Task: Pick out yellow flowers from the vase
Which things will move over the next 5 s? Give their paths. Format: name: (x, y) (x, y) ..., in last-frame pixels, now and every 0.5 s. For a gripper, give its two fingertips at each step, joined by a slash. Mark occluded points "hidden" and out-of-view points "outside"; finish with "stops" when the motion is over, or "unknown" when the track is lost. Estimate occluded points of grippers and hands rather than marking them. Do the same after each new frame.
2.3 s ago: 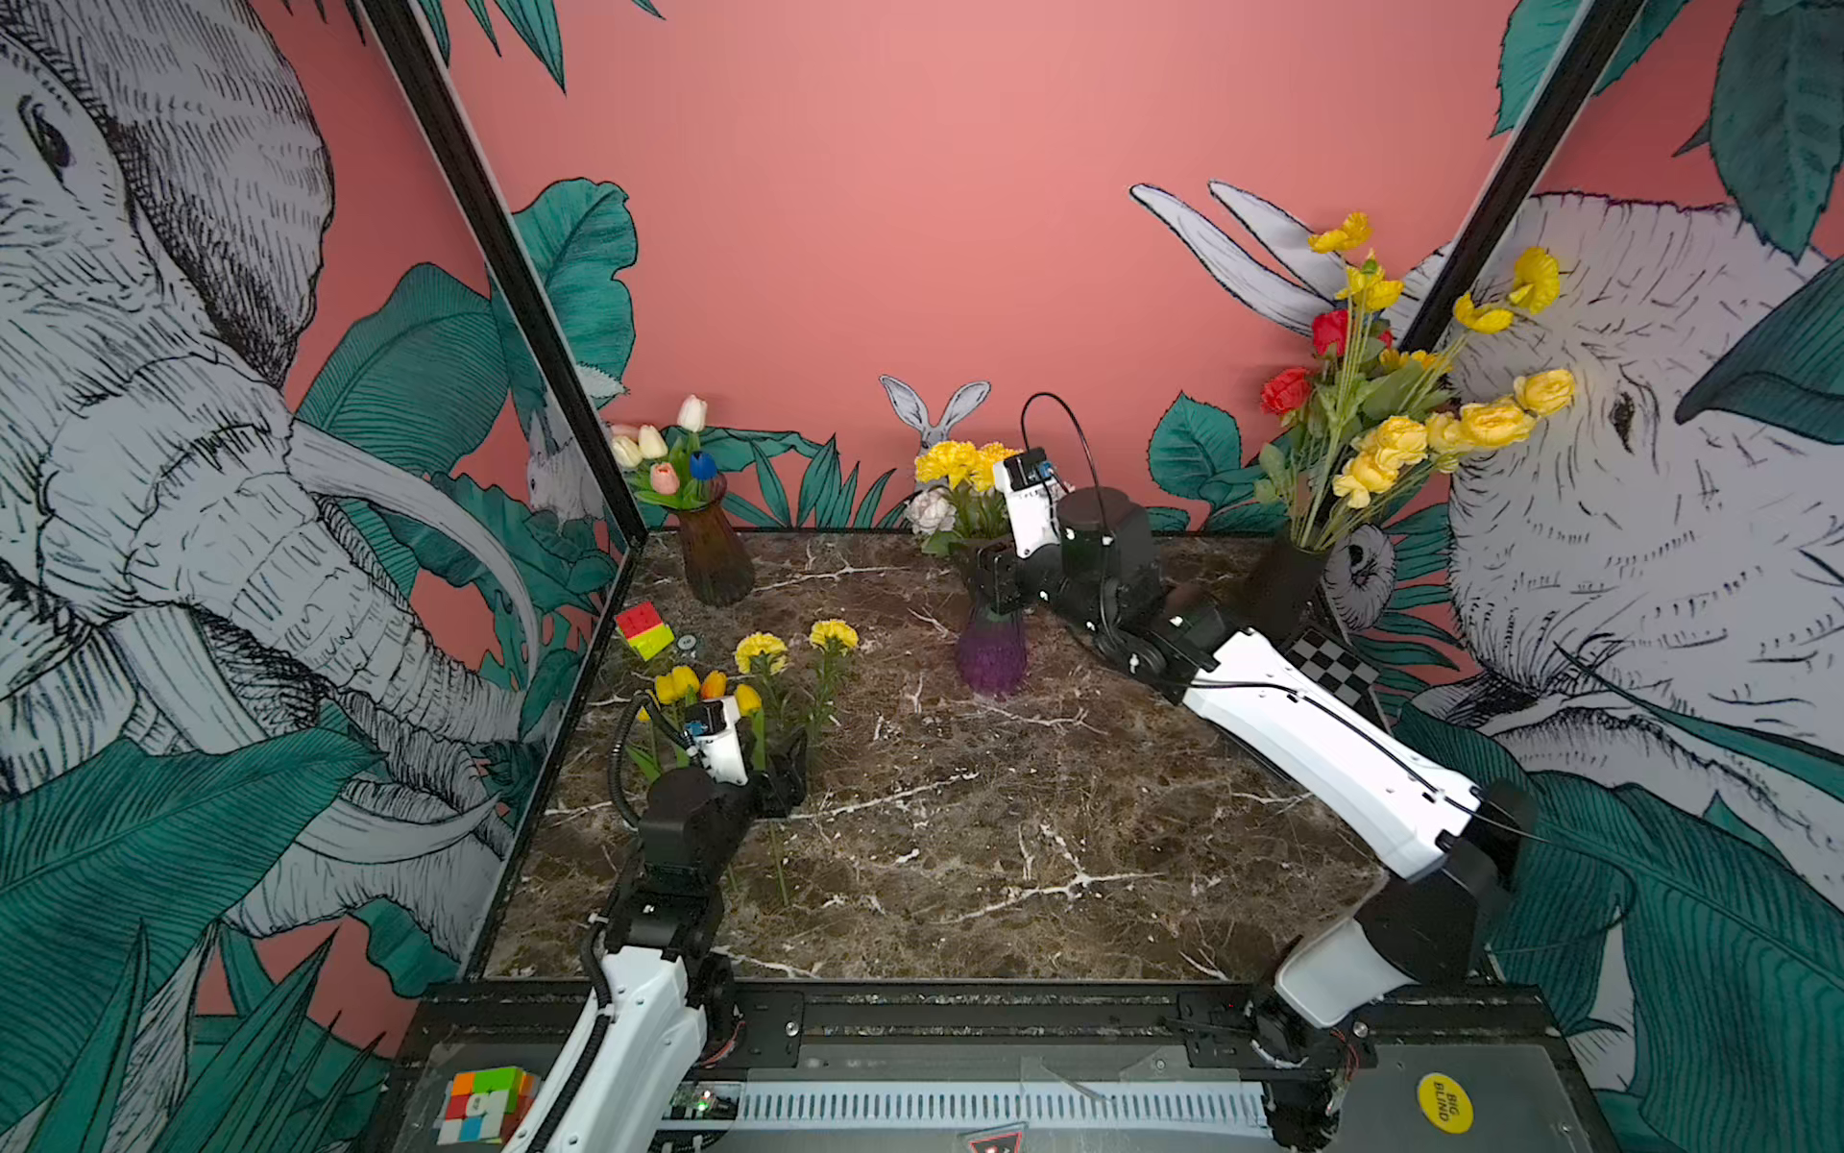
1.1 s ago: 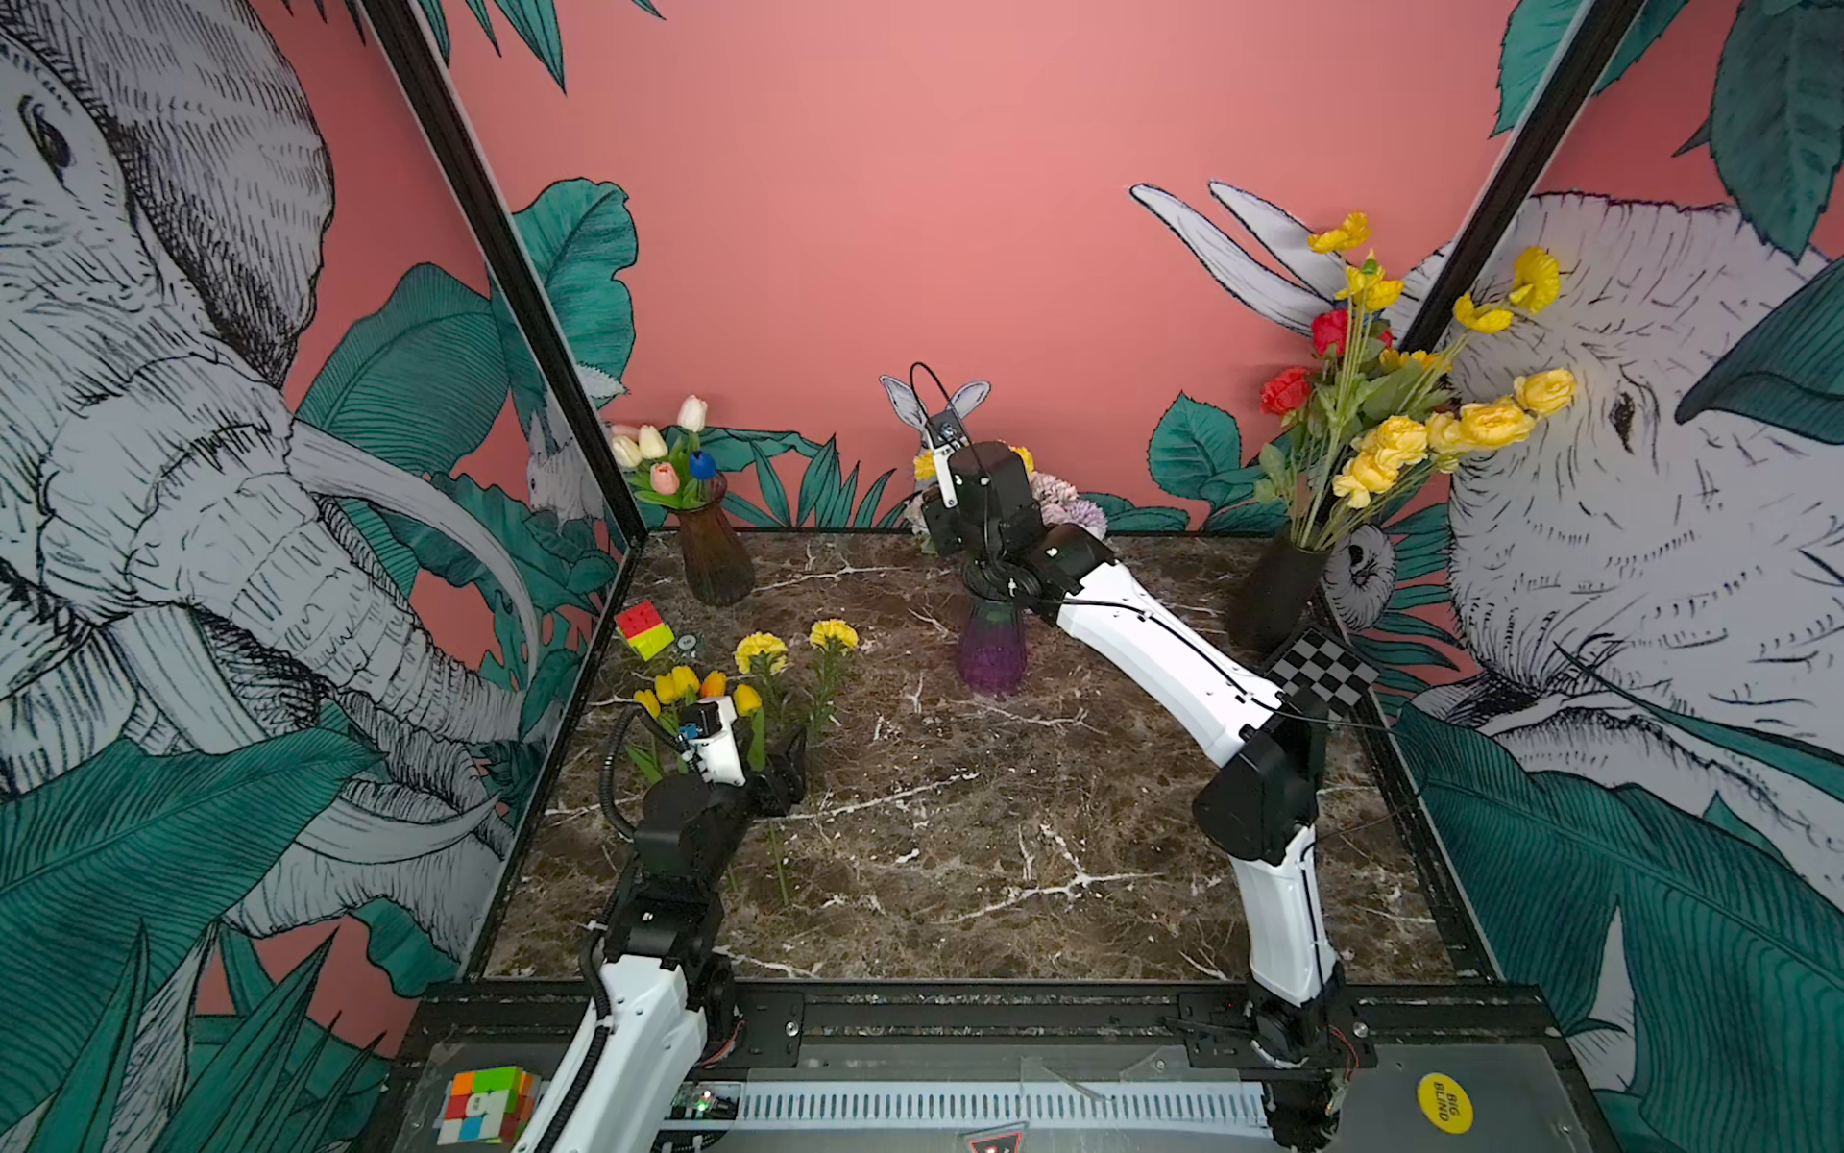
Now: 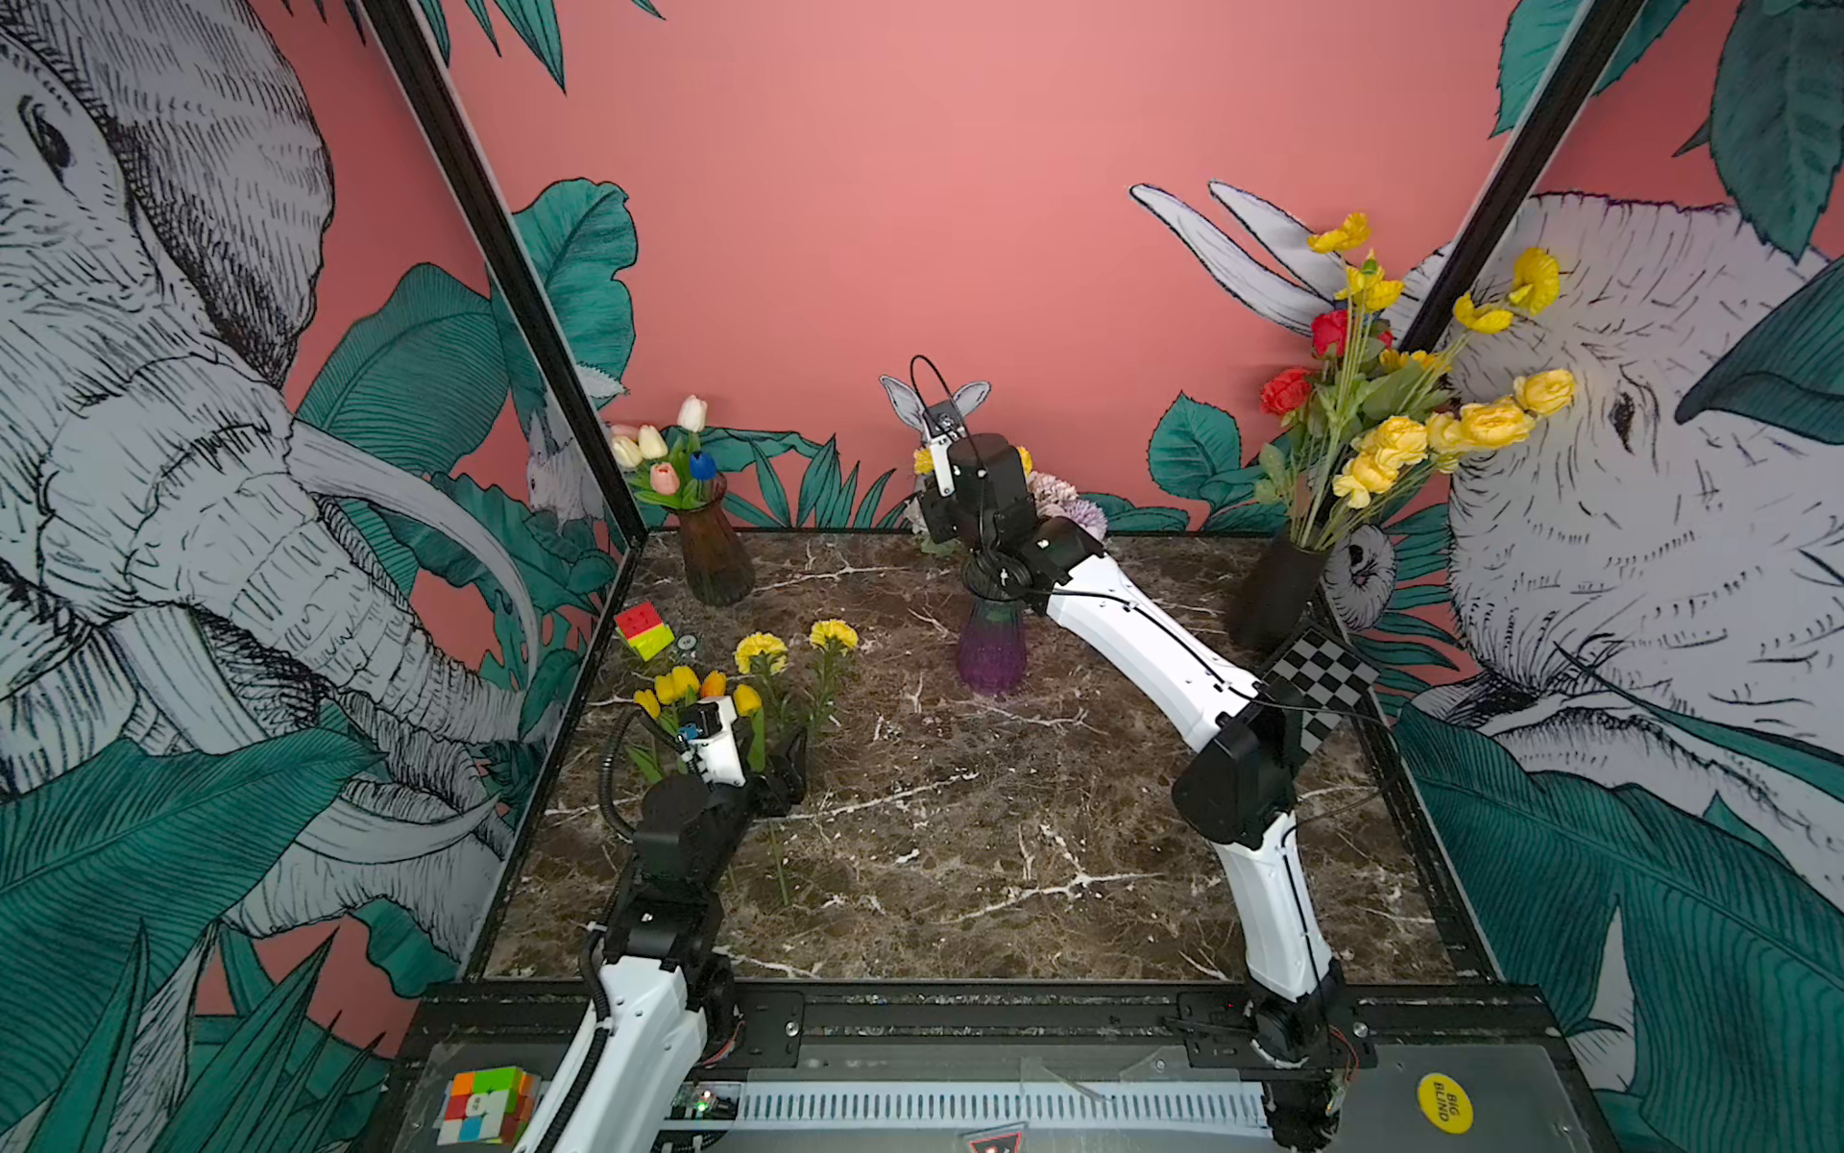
large yellow carnation: (959, 522) (959, 500) (969, 479) (980, 458) (986, 451) (990, 448) (982, 435) (965, 411) (905, 436) (823, 525) (805, 644)
robot's left gripper: (756, 731)/(804, 728) (758, 731)/(806, 729) (784, 718)/(828, 719) (886, 587)/(925, 609) (948, 509)/(976, 541) (991, 512)/(1002, 529) (997, 519)/(997, 519) (983, 501)/(983, 501) (917, 491)/(917, 491) (825, 641)/(825, 641) (796, 744)/(796, 744)
robot's right gripper: (934, 474)/(953, 467) (938, 453)/(955, 448) (938, 441)/(956, 435) (952, 416)/(971, 409) (952, 411)/(971, 404) (965, 396)/(984, 389) (962, 403)/(981, 396) (995, 428)/(1036, 411) (1093, 588)/(1151, 558) (1120, 678)/(1182, 653) (1114, 689)/(1175, 669)

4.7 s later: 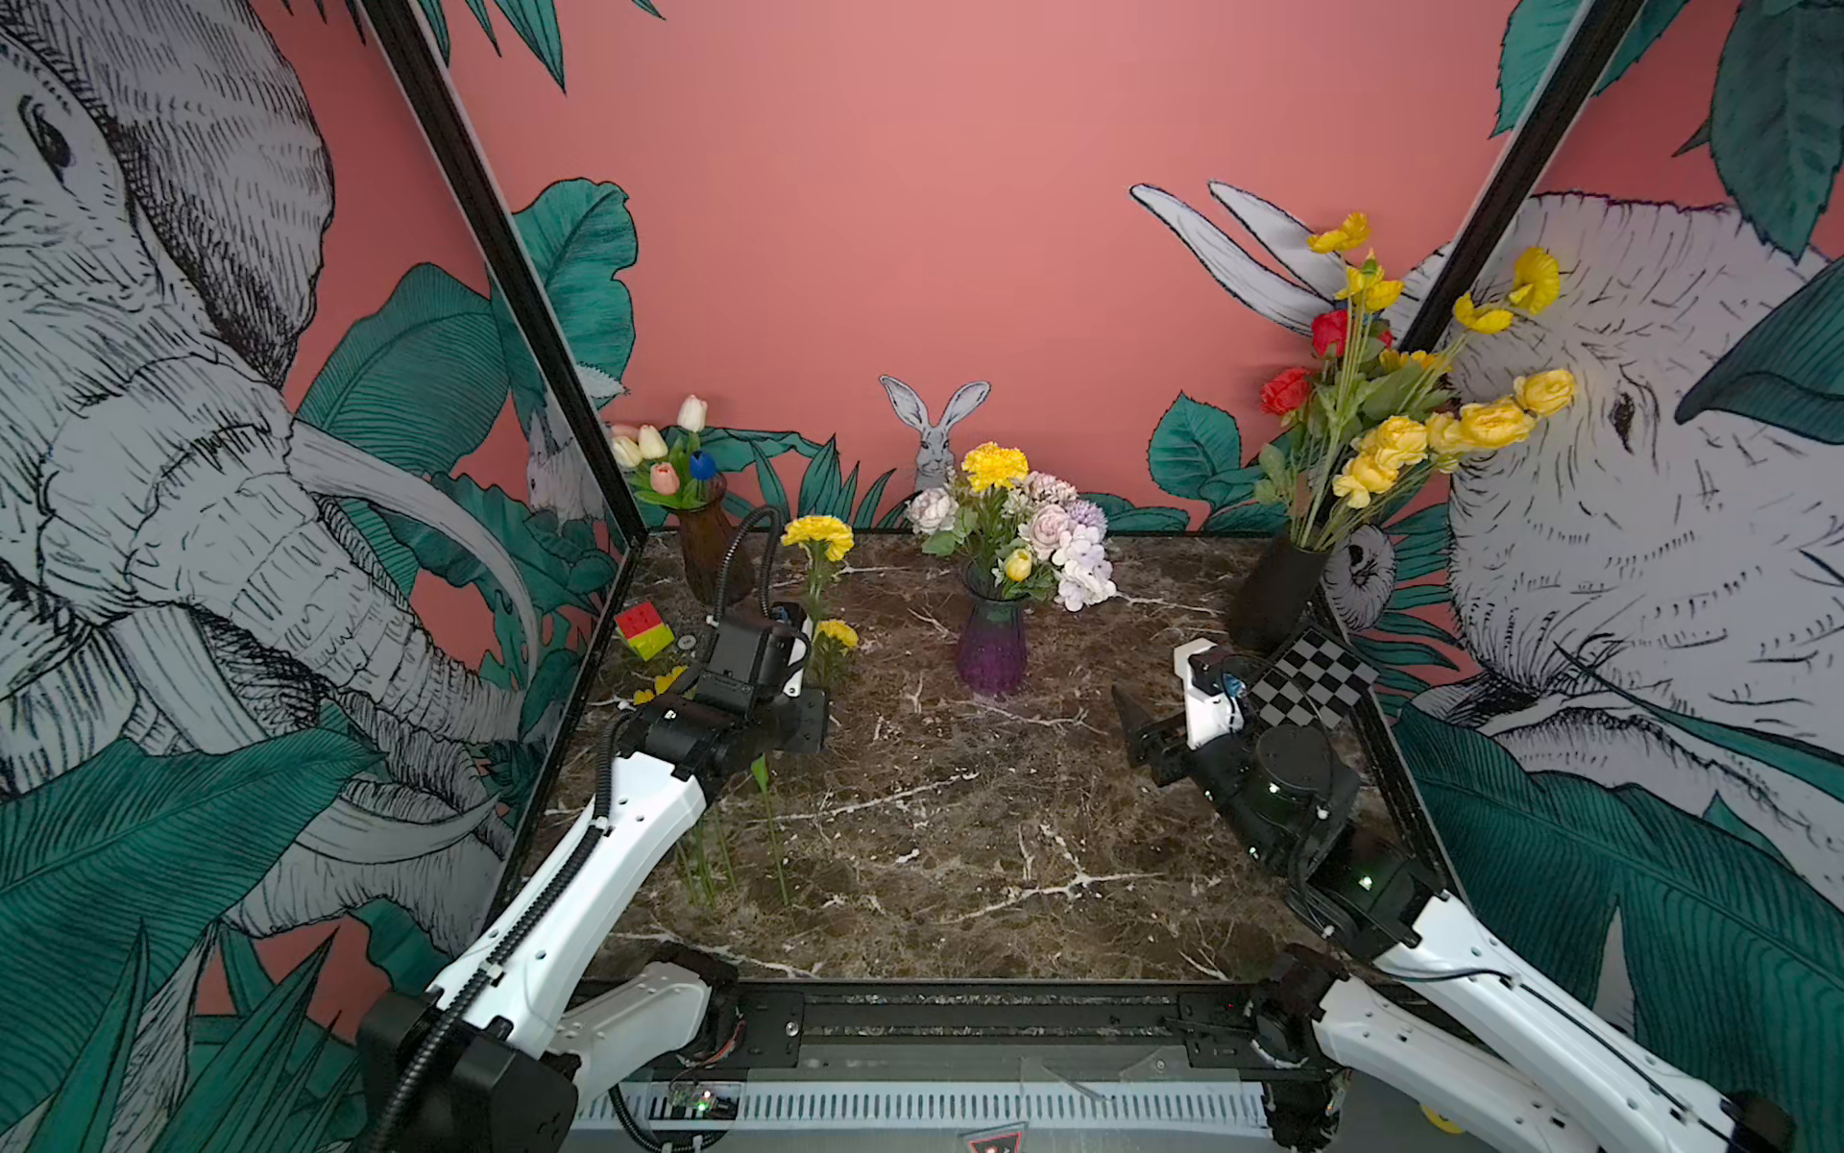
large yellow carnation: (815, 605) (795, 677) (788, 699) stops
robot's left gripper: (807, 706)/(807, 706) (802, 765)/(802, 765) (802, 776)/(803, 775) (778, 756)/(801, 752) (762, 739)/(803, 734) stops
robot's right gripper: (1115, 684)/(1175, 662) (1114, 694)/(1175, 674) (1116, 693)/(1176, 675) (1111, 692)/(1171, 674) (1069, 635)/(1129, 620) (981, 534)/(1028, 526) (953, 525)/(993, 522) (960, 512)/(992, 512) (958, 508)/(986, 509) (957, 493)/(981, 494) (956, 474)/(974, 474)

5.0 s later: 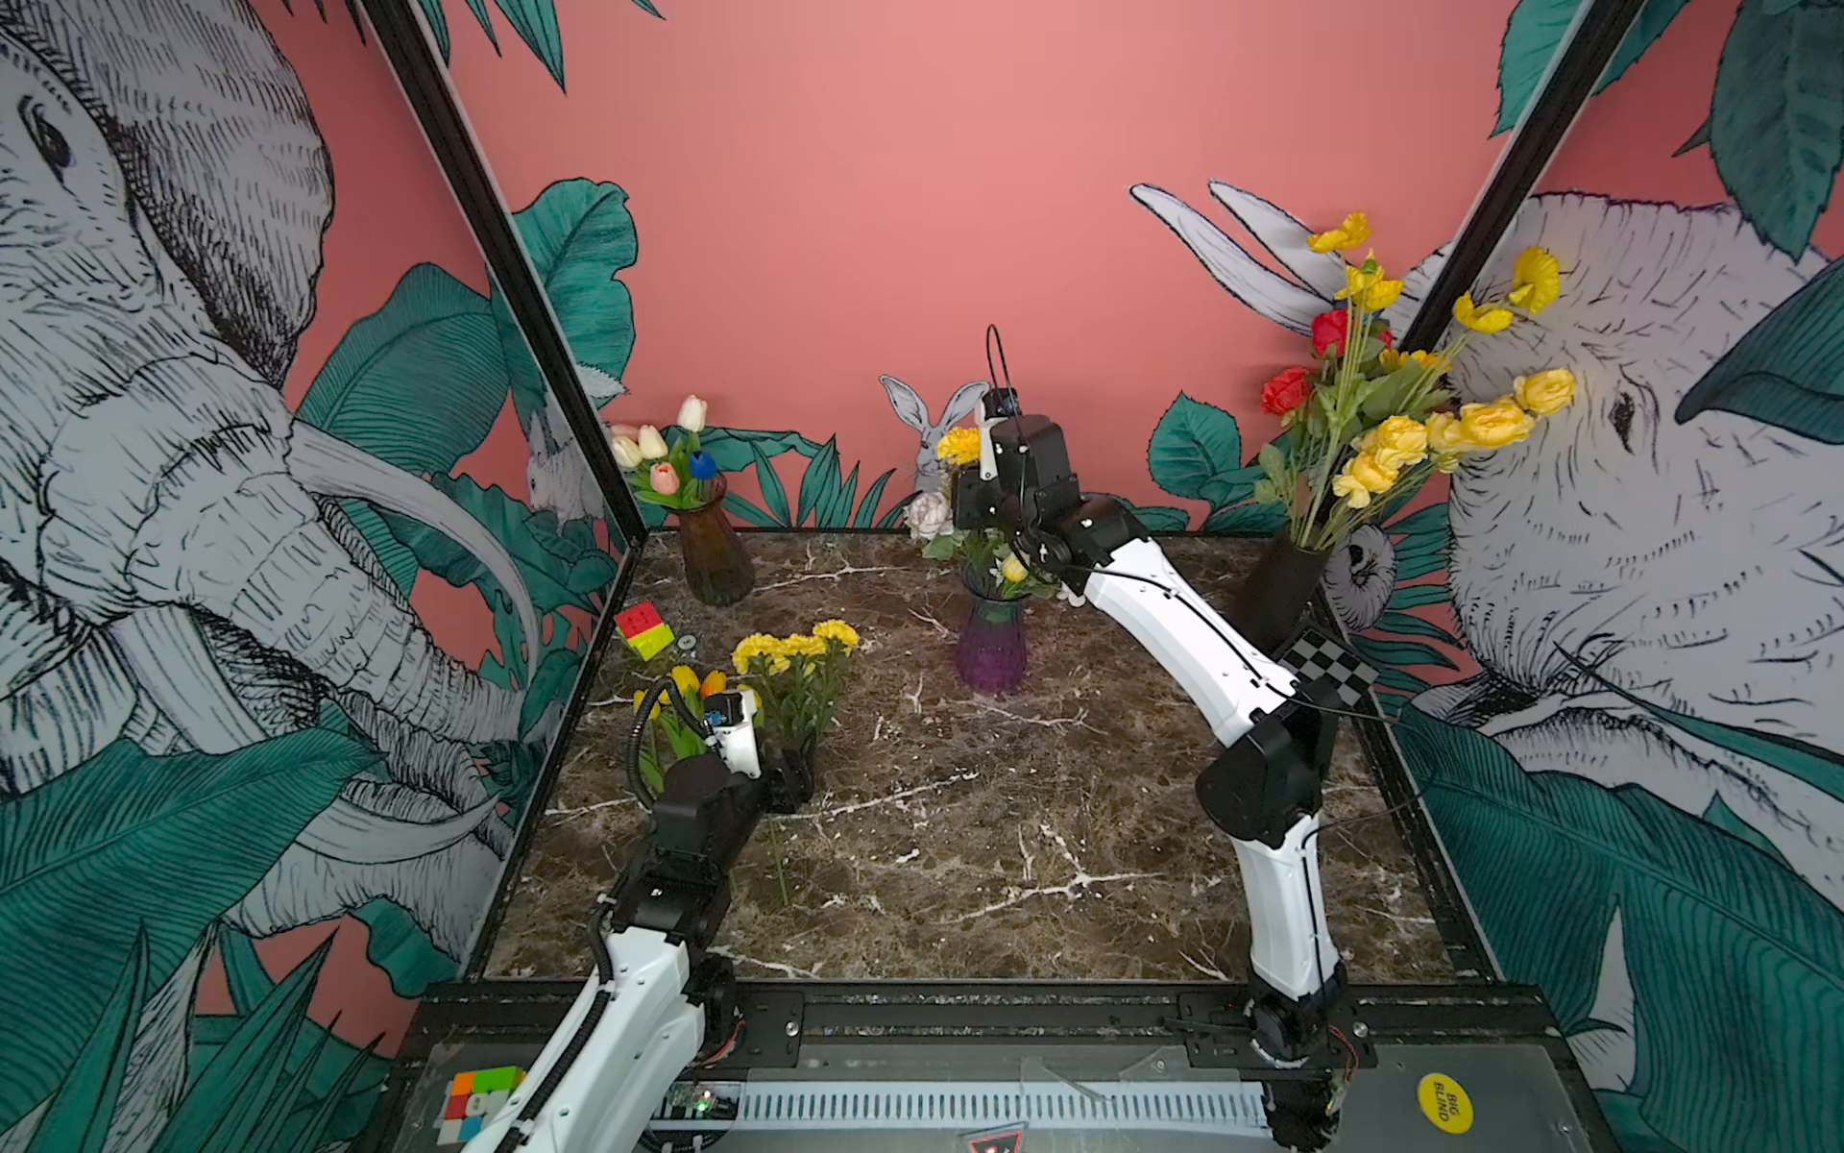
golden yellow carnation: (974, 507) (980, 487) (982, 473) (995, 453) (990, 453) (972, 469) (974, 464) (960, 458) (909, 492) (820, 582) (791, 650)
robot's left gripper: (766, 732)/(813, 731) (766, 732)/(813, 731) (769, 729)/(817, 729) (814, 632)/(862, 642) (913, 547)/(957, 581) (949, 541)/(979, 574) (971, 544)/(973, 547) (963, 561)/(963, 561) (902, 605)/(902, 605) (820, 704)/(820, 704) (803, 769)/(803, 769)
robot's right gripper: (956, 474)/(974, 474) (964, 453)/(982, 453) (960, 437)/(977, 437) (967, 400)/(985, 399) (961, 408)/(978, 406) (927, 435)/(941, 432) (946, 421)/(961, 417) (946, 449)/(971, 441) (1032, 549)/(1074, 527) (1085, 635)/(1132, 614) (1112, 669)/(1161, 650)

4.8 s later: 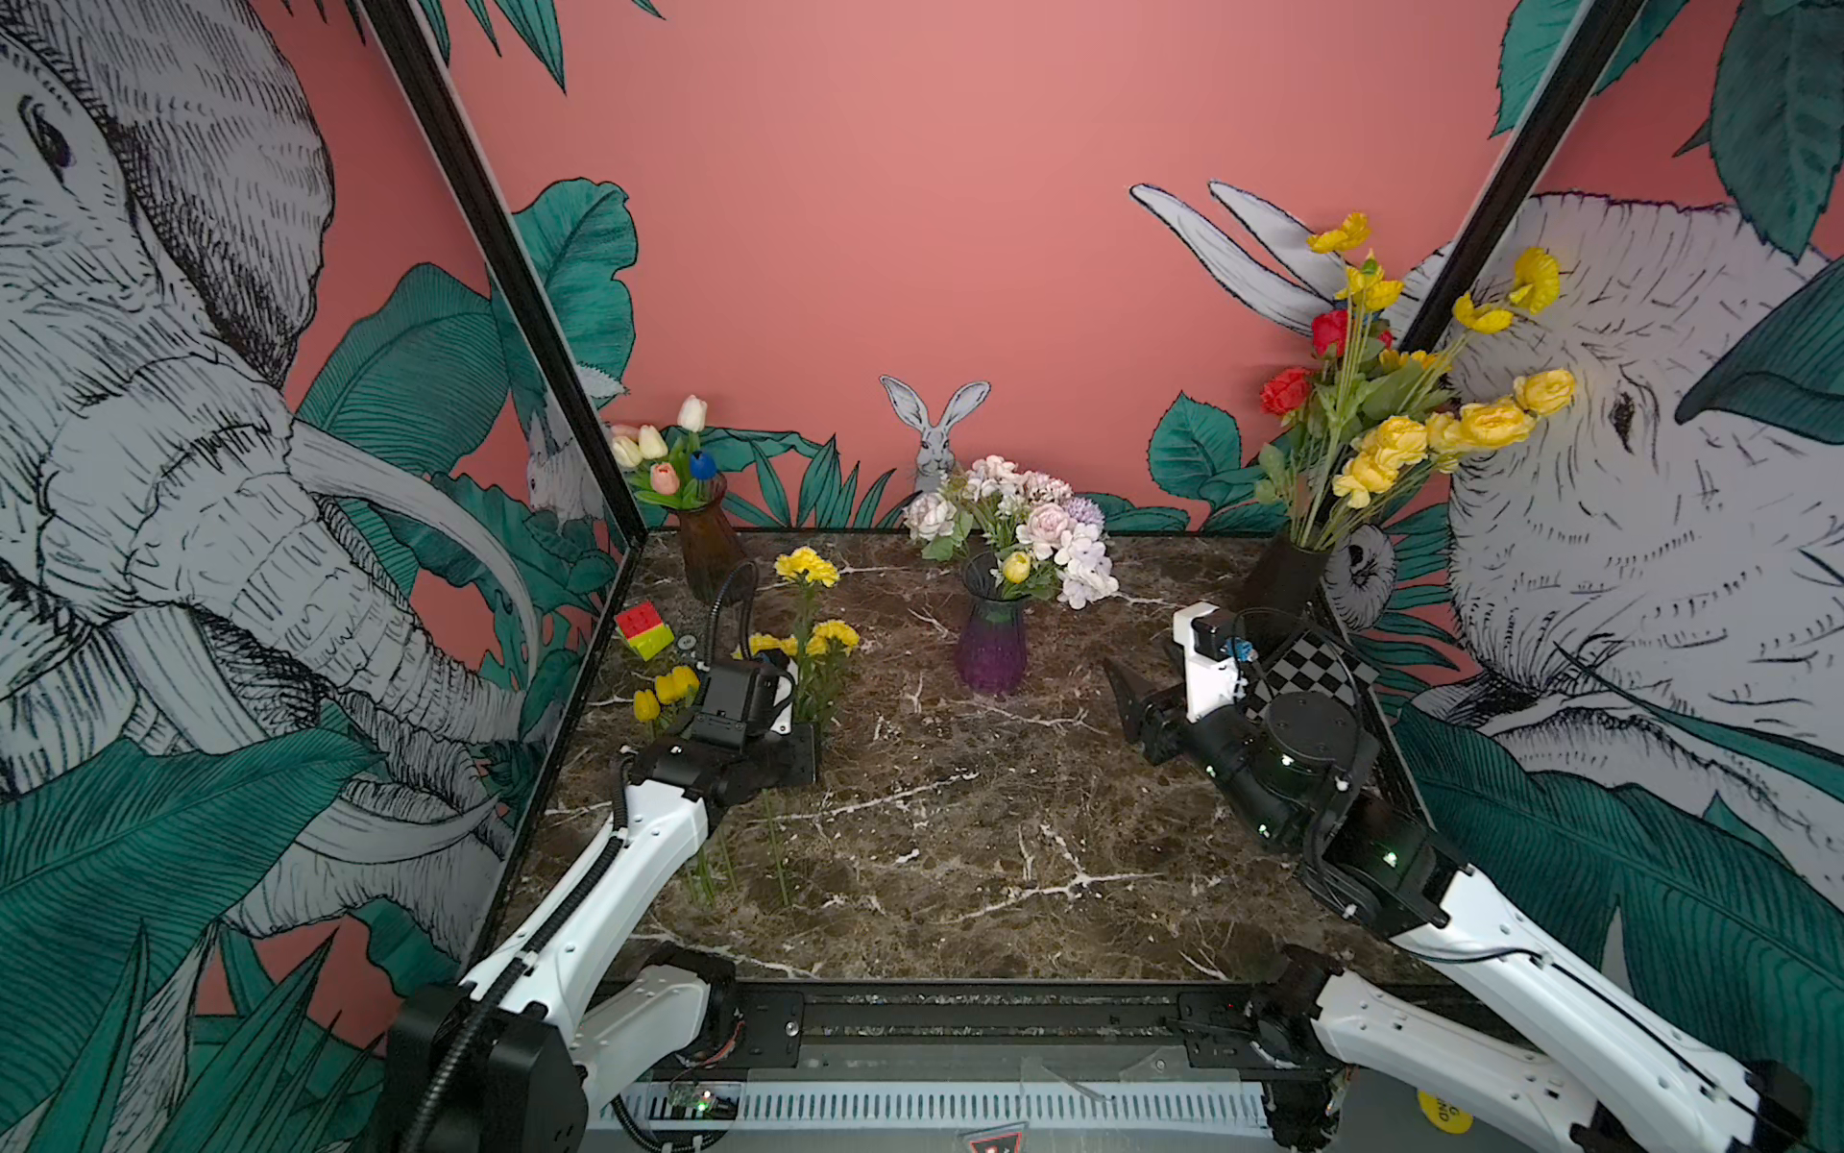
golden yellow carnation: (801, 634) (777, 675) (752, 715) (750, 716) (749, 718) (749, 718) (749, 718) (749, 718) (749, 718) hidden (749, 718)
purple vase with pink flowers: (994, 611) (994, 611) (994, 611) (994, 611) (994, 611) (994, 611) (994, 611) (995, 610) (981, 597) (916, 561) (844, 535)
robot's left gripper: (809, 749)/(809, 749) (797, 789)/(803, 788) (754, 754)/(787, 748) (793, 657)/(837, 659) (913, 622)/(958, 639) (971, 608)/(1013, 638) (979, 579)/(1026, 608) (989, 579)/(1030, 604) (985, 568)/(1022, 590) (897, 524)/(935, 539) (816, 505)/(856, 514)
robot's right gripper: (1106, 656)/(1154, 637) (1118, 681)/(1169, 664) (1119, 679)/(1175, 662) (1137, 687)/(1199, 676) (1165, 688)/(1231, 683) (1171, 690)/(1239, 685) stops

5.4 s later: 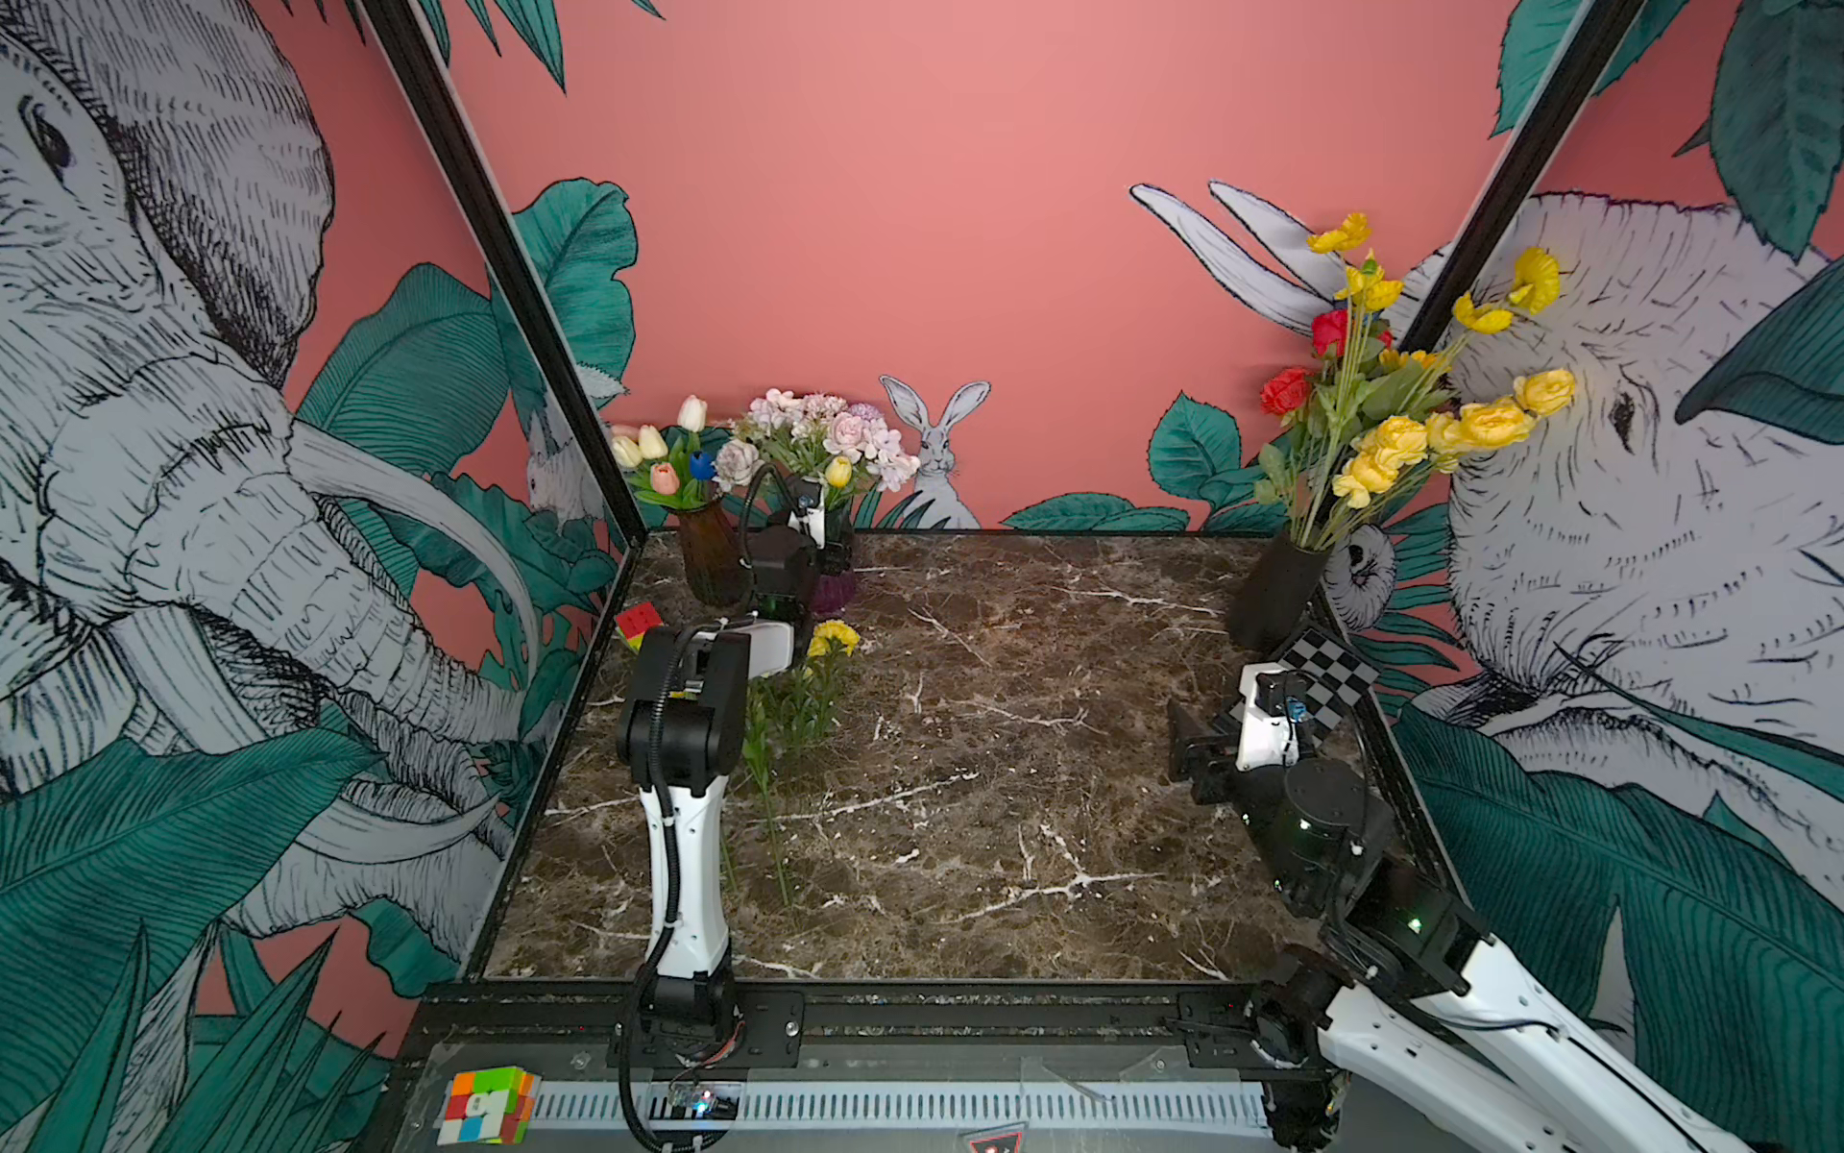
black vase: (1276, 594) (1276, 594) (1276, 594) (1276, 594) (1276, 594) (1276, 594) (1276, 594) (1266, 595) (1253, 596) (1198, 599) (1106, 613)
yellow rose spray: (1406, 470) (1406, 470) (1406, 470) (1406, 470) (1406, 470) (1406, 470) (1406, 470) (1399, 471) (1390, 472) (1317, 467) (1199, 469)
robot's left gripper: (798, 506)/(845, 515) (779, 523)/(841, 531) (752, 555)/(820, 556) (755, 649)/(815, 635) (796, 709)/(853, 705) stops
robot's right gripper: (1171, 697)/(1242, 692) (1176, 695)/(1249, 690) (1171, 685)/(1249, 679) (1224, 598)/(1312, 610) (1257, 556)/(1334, 578) (1265, 550)/(1332, 573) (1269, 544)/(1331, 566) (1270, 541)/(1323, 559) (1263, 539)/(1313, 556) (1192, 546)/(1241, 557) (1094, 566)/(1142, 569)

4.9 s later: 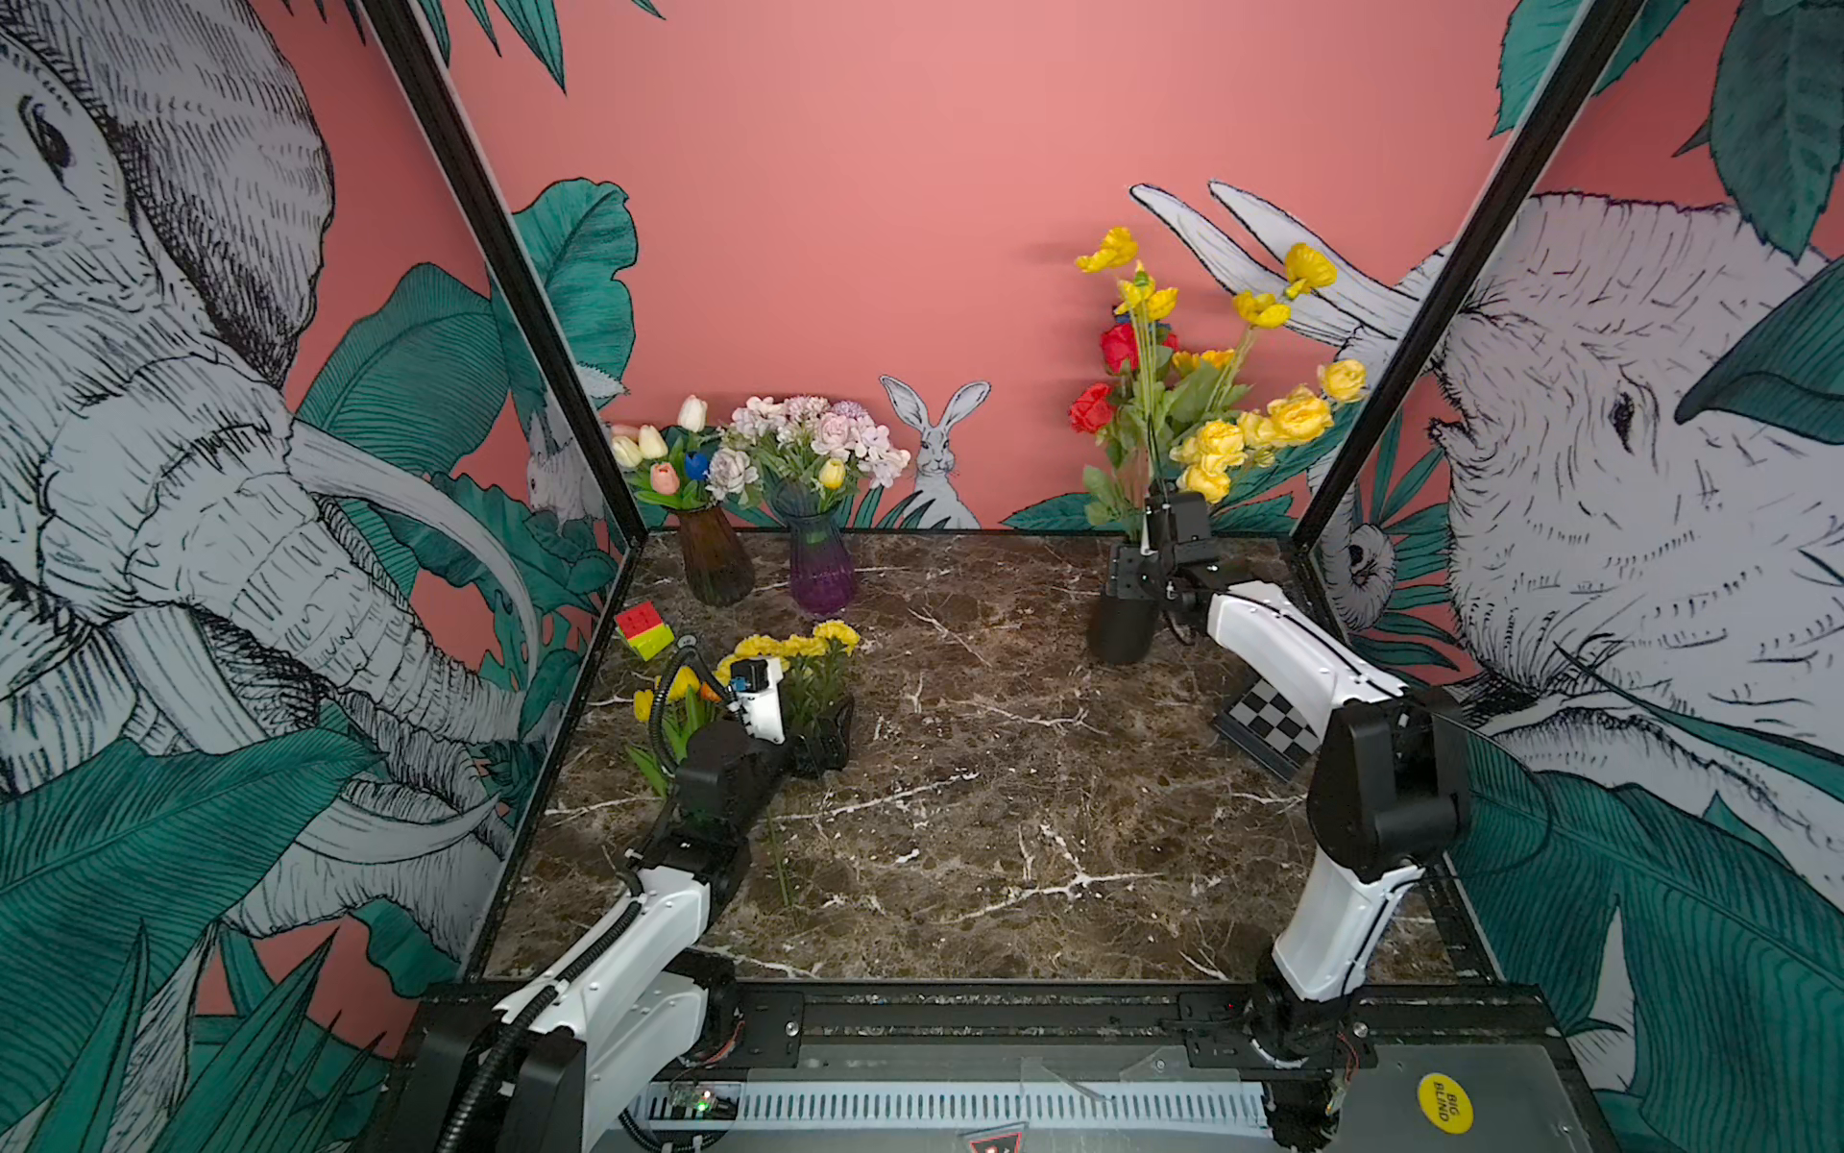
black vase: (1126, 608) (1023, 634) (1004, 633) (988, 632) stops
yellow rose spray: (1225, 467) (1098, 476) (1072, 472) (1052, 471) (1056, 478) stops
robot's right gripper: (1112, 561)/(1161, 565) (1003, 587)/(1051, 583) (964, 590)/(1012, 583) (960, 592)/(1011, 584) (946, 598)/(1009, 585) (954, 606)/(1018, 592) (1011, 627)/(1071, 612) (1062, 565)/(1092, 570) (1026, 548)/(1046, 553) (1010, 557)/(1022, 561) (1012, 550)/(1013, 551)

